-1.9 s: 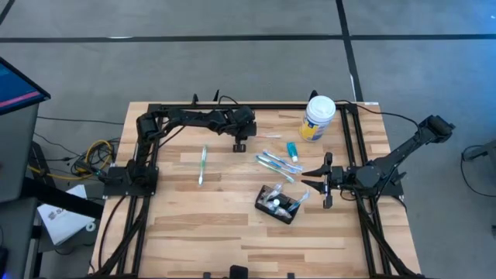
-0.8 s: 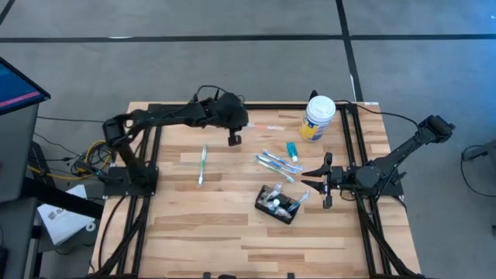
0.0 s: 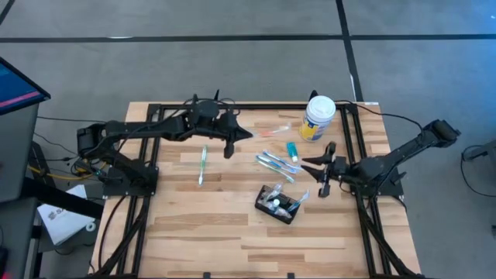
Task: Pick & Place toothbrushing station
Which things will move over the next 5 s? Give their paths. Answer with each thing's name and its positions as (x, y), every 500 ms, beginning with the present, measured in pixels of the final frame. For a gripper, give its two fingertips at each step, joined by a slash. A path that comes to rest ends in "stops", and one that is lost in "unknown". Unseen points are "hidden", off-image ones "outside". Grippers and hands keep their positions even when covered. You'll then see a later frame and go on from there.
pink wrapped toothbrush: (271, 132) (277, 139) (284, 150) (287, 151) (289, 152) (290, 153) (290, 154) (291, 158) (291, 160) (294, 166) (292, 180)
robot's left gripper: (252, 136)/(252, 136) (260, 143)/(260, 143) (269, 152)/(269, 152) (274, 155)/(274, 155) (274, 155)/(274, 155) (274, 155)/(274, 155) (274, 155)/(274, 155) (274, 155)/(274, 155) (273, 153)/(272, 154) (261, 153)/(261, 155) (255, 157)/(255, 158)
robot's right gripper: (301, 165)/(302, 160) (303, 158)/(304, 152) (302, 157)/(303, 151) (297, 158)/(298, 149) (291, 157)/(293, 147) (291, 155)/(292, 149) (293, 155)/(294, 150) (296, 158)/(296, 157) (296, 157)/(296, 157) (302, 163)/(302, 163) (298, 175)/(298, 175)

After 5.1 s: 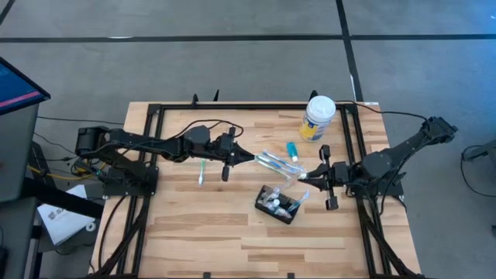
pink wrapped toothbrush: (291, 183) (292, 191) (291, 199) (292, 203) (291, 205) (290, 206) (290, 209) stops
robot's right gripper: (298, 178)/(298, 178) (299, 189)/(299, 189) (295, 196)/(295, 196) (298, 199)/(298, 199) (297, 204)/(297, 203) (295, 203)/(295, 203) (294, 206)/(294, 206) (293, 207)/(293, 207) (292, 210)/(293, 206) (292, 210)/(294, 204) (296, 207)/(298, 199)

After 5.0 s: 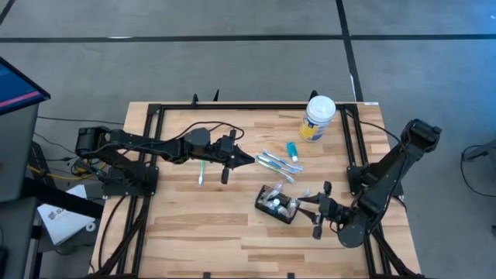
robot's right gripper: (296, 207)/(298, 199) (300, 202)/(302, 194) (305, 191)/(306, 183) (306, 176)/(309, 169) (309, 169)/(313, 163) (310, 168)/(314, 163) (315, 170)/(320, 165) (312, 166)/(317, 162) (301, 160)/(305, 157) (293, 162)/(297, 158) (289, 162)/(295, 158)

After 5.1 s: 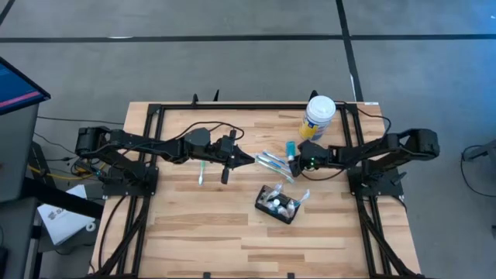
robot's right gripper: (288, 162)/(294, 158) (288, 160)/(293, 156) (288, 157)/(294, 154) (293, 157)/(298, 155) (295, 157)/(299, 155) (294, 157)/(299, 153) (293, 154)/(299, 151) (294, 153)/(299, 150) (295, 155)/(297, 153) (296, 157)/(298, 154) (298, 151)/(300, 148)

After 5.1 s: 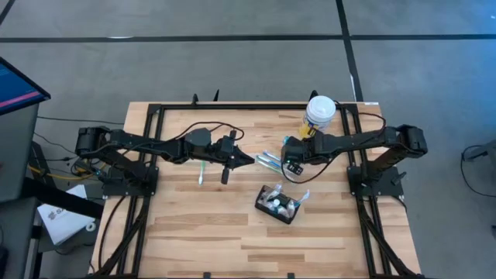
teal toothpaste tube: (291, 143) (288, 143) (280, 155) (270, 166) (263, 172) (259, 174) (258, 173) (256, 173) stops
robot's left gripper: (255, 161)/(254, 162) (254, 160)/(254, 161) (252, 157)/(252, 158) (251, 160)/(249, 163) (251, 162)/(248, 167) (250, 169)/(247, 174) (251, 170)/(249, 175) (251, 173)/(249, 177) stops
robot's right gripper: (299, 150)/(301, 146) (297, 147)/(298, 143) (290, 156)/(291, 151) (280, 164)/(279, 159) (273, 171)/(271, 167) (269, 170)/(267, 166) (267, 171)/(266, 167) (265, 171)/(263, 167) stops

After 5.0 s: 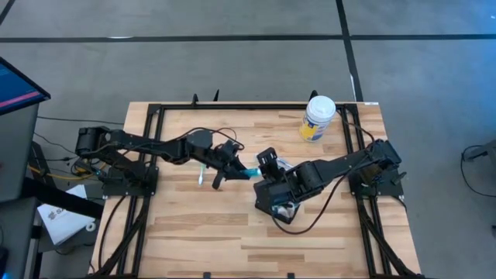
robot's right gripper: (263, 172)/(260, 165) (273, 171)/(273, 164) (275, 175)/(275, 167) (275, 174)/(275, 167) (271, 175)/(270, 167) (270, 172)/(269, 162) (264, 166)/(263, 155) (256, 170)/(256, 159) (257, 169)/(257, 159) (258, 169)/(258, 162) (258, 171)/(258, 165)

